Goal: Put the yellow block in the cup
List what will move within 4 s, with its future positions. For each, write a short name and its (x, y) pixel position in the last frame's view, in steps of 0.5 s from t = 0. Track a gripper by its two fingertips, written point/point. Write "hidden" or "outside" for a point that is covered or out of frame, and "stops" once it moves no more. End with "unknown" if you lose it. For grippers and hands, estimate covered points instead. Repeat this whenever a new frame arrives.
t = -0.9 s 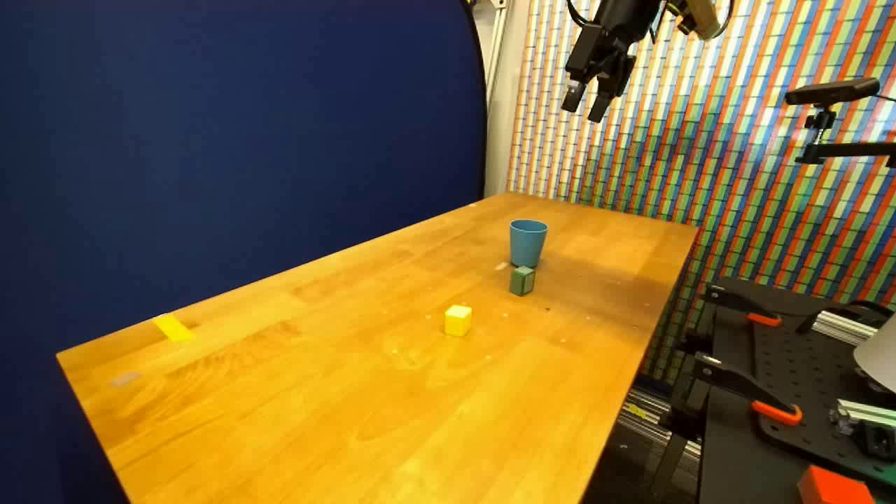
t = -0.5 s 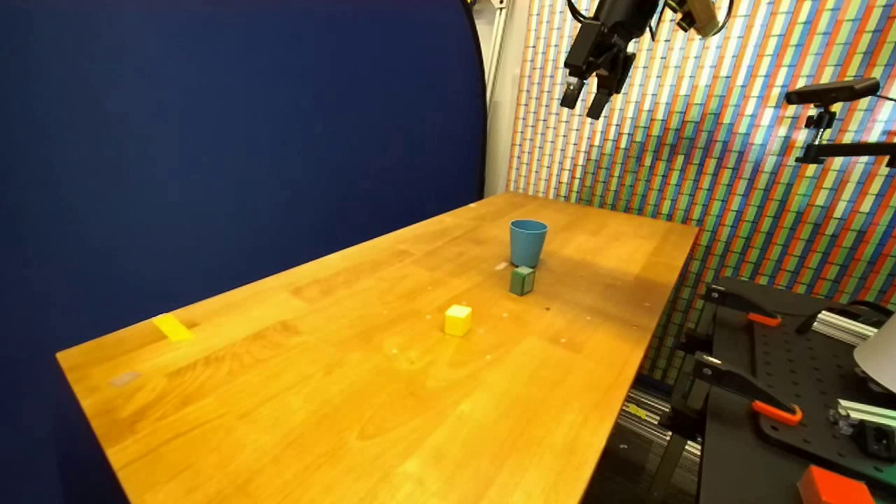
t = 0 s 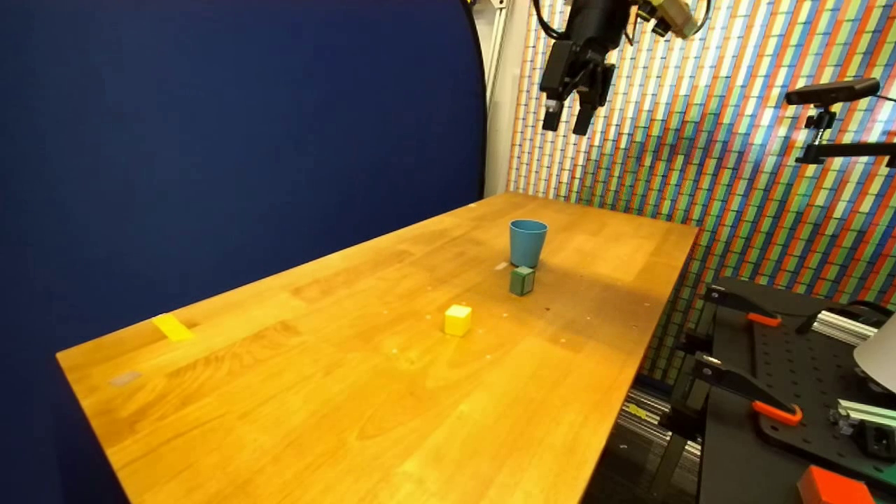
yellow block: (458, 321) (458, 321) (458, 321) (458, 320) (467, 314) (482, 292) (503, 259) (524, 227) (536, 207)
gripper: (577, 135)/(549, 133) (516, 197)/(485, 208) (468, 275)/(433, 290) (474, 322)/(429, 338) (484, 324)/(457, 329) (495, 299)/(469, 304) (515, 237)/(490, 238) (545, 219)/(522, 219) (552, 213)/(516, 212)

